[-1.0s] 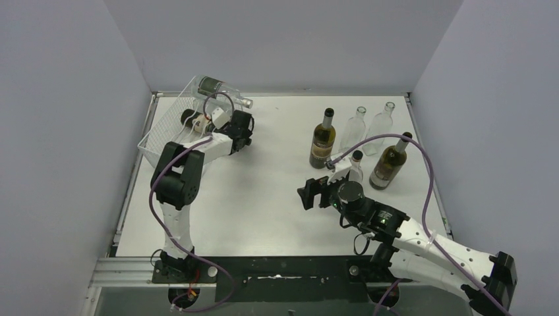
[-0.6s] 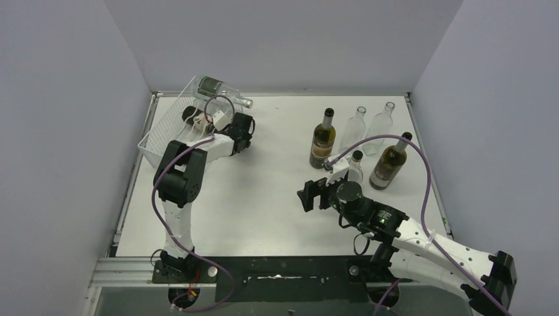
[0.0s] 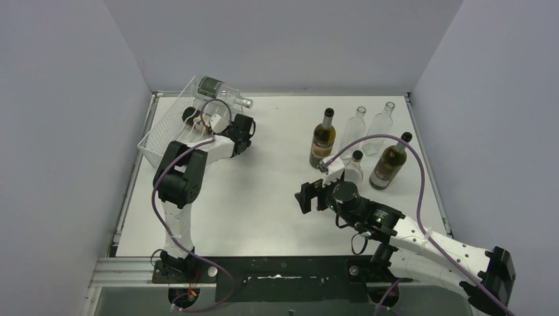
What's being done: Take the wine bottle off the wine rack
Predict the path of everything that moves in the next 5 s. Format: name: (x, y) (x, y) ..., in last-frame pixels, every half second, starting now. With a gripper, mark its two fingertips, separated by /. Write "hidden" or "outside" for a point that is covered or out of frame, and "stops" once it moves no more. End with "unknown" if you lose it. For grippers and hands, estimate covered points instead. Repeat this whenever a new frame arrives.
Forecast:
dark green wine bottle: (206, 123) (214, 125) (224, 133) (246, 141) (261, 167) (261, 179) (262, 185) (267, 179) (274, 167) (282, 156) (282, 153)
robot's left gripper: (239, 141)/(243, 136) (243, 143)/(247, 138) (250, 152)/(254, 147) (262, 162)/(266, 157) (256, 179)/(260, 174) (249, 196)/(254, 192) (248, 199)/(253, 195) (245, 199)/(254, 192) (229, 164)/(246, 153) (220, 165)/(237, 155) (224, 170)/(241, 160)
robot's right gripper: (296, 195)/(318, 184) (298, 195)/(320, 184) (299, 194)/(321, 184) (297, 194)/(320, 183) (290, 189)/(311, 173) (268, 208)/(273, 181) (256, 203)/(258, 176) (253, 200)/(255, 178) (259, 190)/(269, 170) (272, 159)/(289, 148) (271, 153)/(289, 145)

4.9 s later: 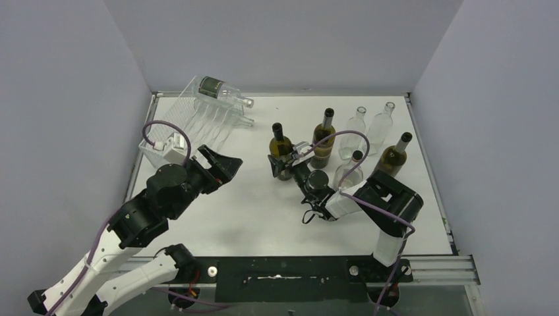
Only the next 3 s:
robot's left gripper: (224, 170)/(241, 160) (227, 171)/(243, 161) (228, 171)/(245, 161) (227, 168)/(245, 160) (200, 140)/(223, 133) (183, 126)/(212, 120) (161, 113)/(189, 105)
robot's right gripper: (270, 154)/(288, 145) (274, 153)/(294, 146) (277, 155)/(300, 147) (285, 179)/(308, 168) (294, 135)/(322, 126) (363, 98)/(396, 100) (413, 119)/(449, 127)

